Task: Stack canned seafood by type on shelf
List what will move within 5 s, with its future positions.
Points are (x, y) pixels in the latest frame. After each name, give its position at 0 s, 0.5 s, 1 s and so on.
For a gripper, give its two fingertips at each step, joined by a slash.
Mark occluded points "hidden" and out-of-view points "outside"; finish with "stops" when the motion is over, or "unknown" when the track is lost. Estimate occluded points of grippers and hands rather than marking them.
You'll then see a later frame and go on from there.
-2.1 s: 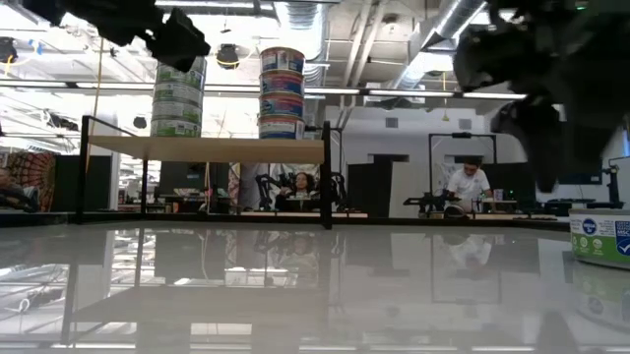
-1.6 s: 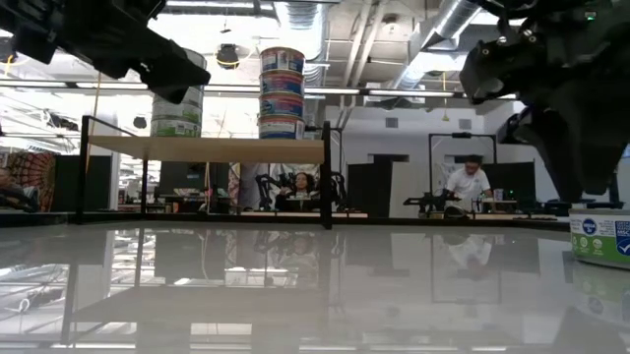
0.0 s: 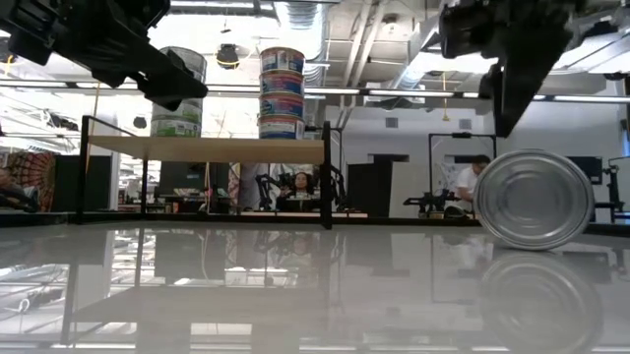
green-labeled seafood can: (533, 200) (561, 200) (568, 201) (433, 129) (339, 52) (327, 41) (314, 34) (305, 33) hidden hidden hidden
robot's left gripper: (198, 84)/(167, 63) (205, 79)/(181, 61) (197, 61)/(174, 39) (236, 61)/(222, 51) (281, 23)/(276, 26) (295, 26)/(294, 42) (295, 30)/(294, 39) outside outside outside outside
robot's right gripper: (509, 123)/(500, 139) (565, 169)/(553, 175) (580, 204)/(559, 196) (429, 123)/(425, 117) (335, 51)/(338, 43) (319, 26)/(323, 19) (310, 12)/(316, 6) outside (346, 28)/(359, 18) (327, 18)/(343, 12) outside/(325, 2)

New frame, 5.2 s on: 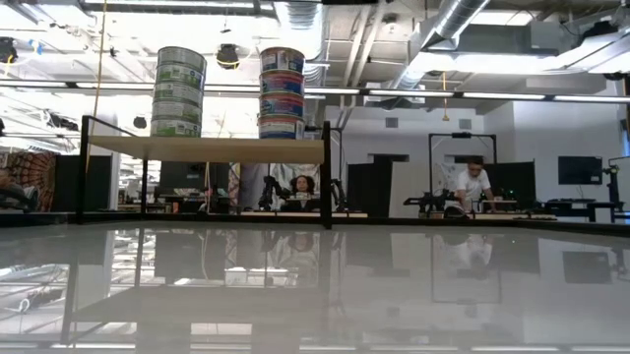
green-labeled seafood can: hidden hidden (179, 6) (181, 19) (182, 32) (182, 38) (177, 40) (182, 40) (181, 42) stops
robot's left gripper: outside outside outside (171, 13)/(168, 23) (175, 33)/(171, 44) (168, 30)/(161, 44) (166, 37)/(156, 50) (173, 34)/(162, 47) (170, 29)/(159, 40) (170, 27)/(159, 37) (182, 3)/(168, 7)
robot's right gripper: outside/(322, 2) (301, 10)/(317, 16) (296, 2)/(312, 10) (297, 4)/(312, 11) (297, 3)/(312, 11) (297, 3)/(312, 11) outside/(312, 8) outside/(312, 8) outside/(312, 8) outside/(311, 6) (314, 6)/(325, 17)

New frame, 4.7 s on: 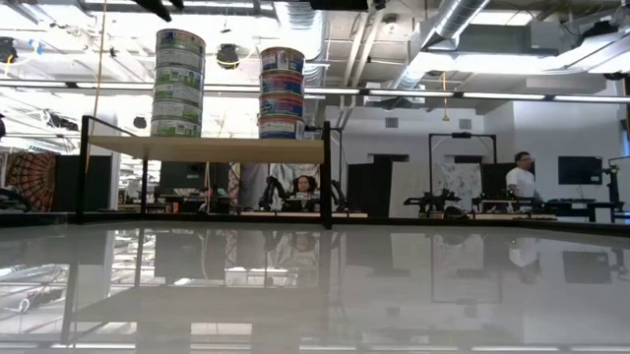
blue and pink seafood can: hidden hidden hidden hidden hidden hidden (491, 223) (491, 223) (495, 221) (469, 205) (455, 202)
robot's left gripper: (176, 12)/(166, 23) (168, 5)/outside (182, 39)/(147, 23) (180, 14)/outside outside outside outside outside (183, 32)/(140, 4) (173, 33)/(129, 7) (179, 53)/(152, 32)
robot's right gripper: outside/(312, 7) (356, 32)/(356, 52) (619, 104)/(577, 134) outside outside/(594, 207) (513, 168)/(496, 174) (491, 197)/(482, 208) (479, 200)/(474, 205) (488, 219)/(487, 219) (477, 223)/(476, 223) (483, 142)/(477, 147)

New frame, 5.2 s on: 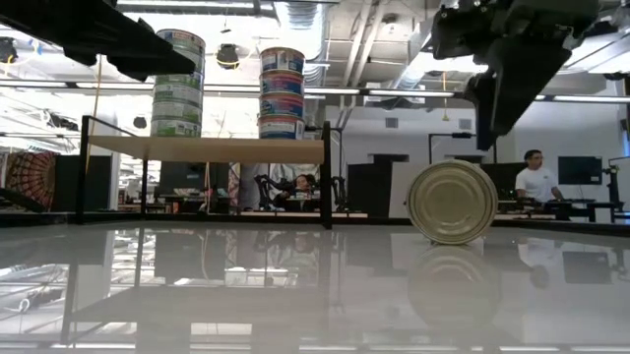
blue and pink seafood can: (452, 202) (465, 202) (471, 197) (348, 41) (292, 12) (297, 14) (287, 21) (282, 26) (282, 30) stops
robot's left gripper: (188, 61)/(169, 47) (192, 62)/(176, 54) (194, 45)/(170, 31) (209, 19)/(199, 8) outside outside (182, 6)/outside (181, 14)/(167, 6) (181, 13)/(166, 5) (180, 14)/(165, 3) (180, 9)/outside
robot's right gripper: (497, 135)/(481, 149) (479, 200)/(469, 192) (486, 204)/(472, 194) (363, 66)/(361, 49) (302, 25)/(305, 4) (304, 27)/(306, 7) (285, 44)/(283, 25) (295, 48)/(292, 30) (294, 53)/(288, 34) (289, 50)/(284, 30) (291, 44)/(285, 26)

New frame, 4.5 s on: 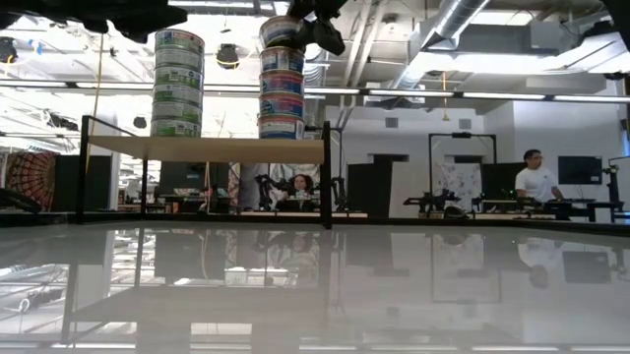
robot's left gripper: (180, 14)/(165, 3) (180, 9)/outside (179, 8)/outside (177, 9)/outside (177, 8)/outside (176, 7)/outside outside (169, 3)/outside outside (160, 0)/outside (153, 8)/outside
robot's right gripper: (289, 50)/(284, 30) (291, 44)/(285, 26) (293, 47)/(287, 30) (292, 46)/(285, 28) (294, 48)/(287, 31) (290, 43)/(284, 25) (287, 4)/outside outside (345, 77)/(347, 84) (419, 136)/(411, 141) (481, 139)/(475, 154)

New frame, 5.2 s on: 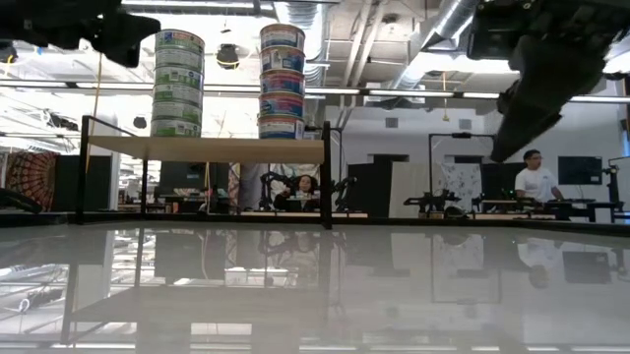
blue and pink seafood can: hidden hidden hidden hidden (526, 225) (479, 223) (433, 221) (433, 221) (435, 218) (440, 211) (445, 204)
robot's left gripper: (153, 22)/(122, 2) (163, 21)/(140, 1) outside outside outside outside outside outside outside outside outside
robot's right gripper: (500, 142)/(491, 160) (586, 115)/(573, 144) outside outside outside (457, 162)/(451, 166) (439, 138)/(437, 142) (444, 186)/(449, 193) (437, 190)/(440, 194) (438, 212)/(440, 213) (450, 221)/(450, 221)

